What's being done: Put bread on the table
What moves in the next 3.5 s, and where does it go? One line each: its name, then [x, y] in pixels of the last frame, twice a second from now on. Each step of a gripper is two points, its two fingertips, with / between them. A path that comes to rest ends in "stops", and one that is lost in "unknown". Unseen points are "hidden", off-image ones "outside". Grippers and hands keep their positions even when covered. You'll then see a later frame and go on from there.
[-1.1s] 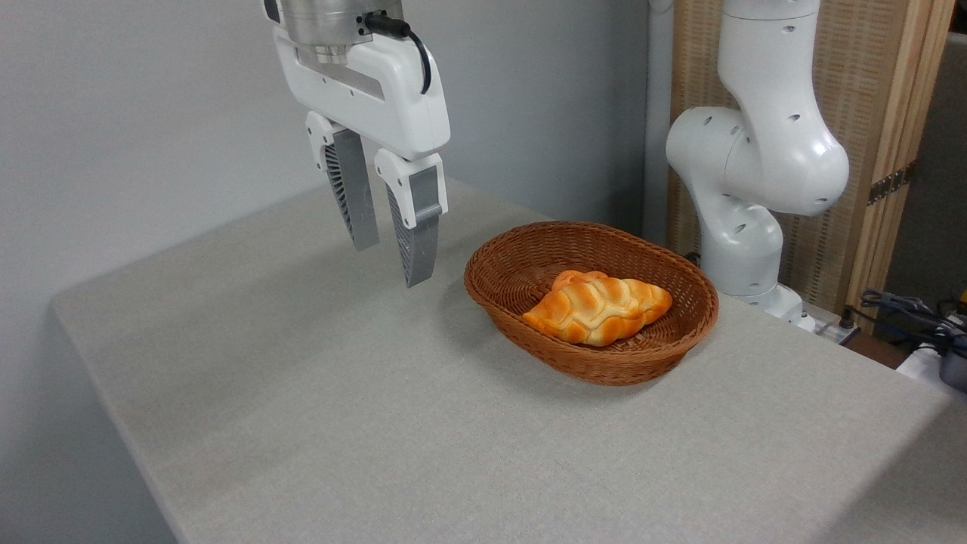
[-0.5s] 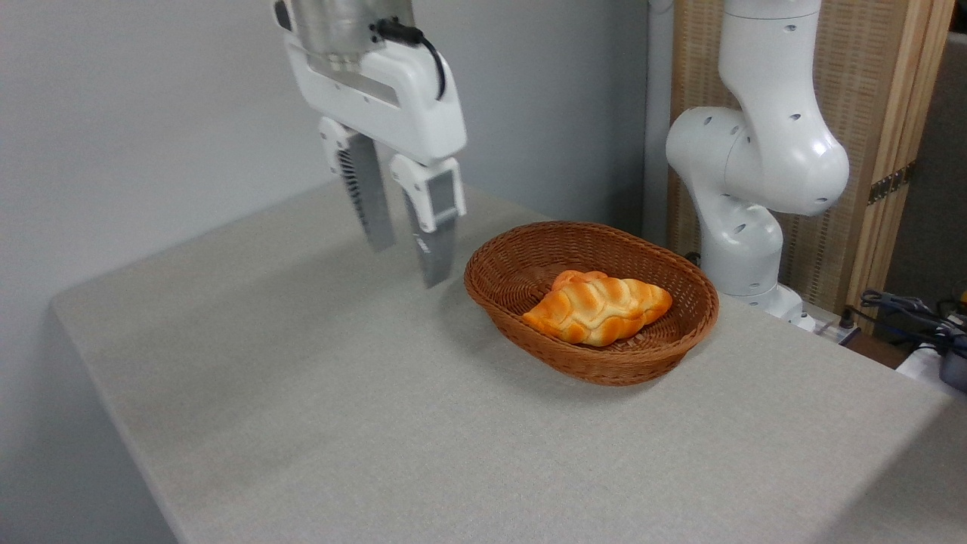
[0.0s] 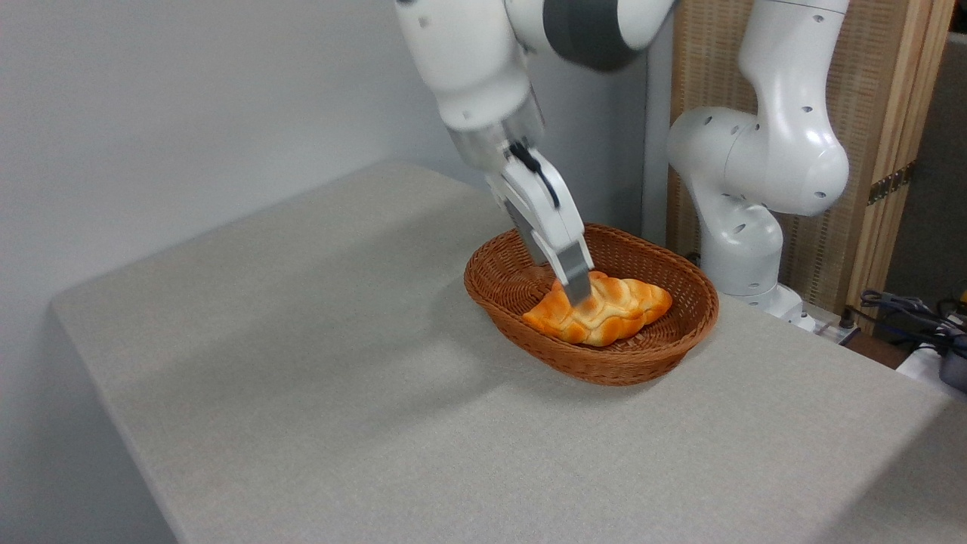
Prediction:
large golden croissant: [598, 310] [601, 314] [604, 317] [549, 331] [494, 345] [448, 366] [437, 413] [437, 414]
robot gripper: [542, 263]/[580, 301] [570, 308]/[603, 348] [577, 317]/[598, 343] [524, 326]/[542, 351] [470, 335]/[486, 358] [426, 351]/[439, 374] [416, 400]/[431, 423] [387, 381]/[420, 419]

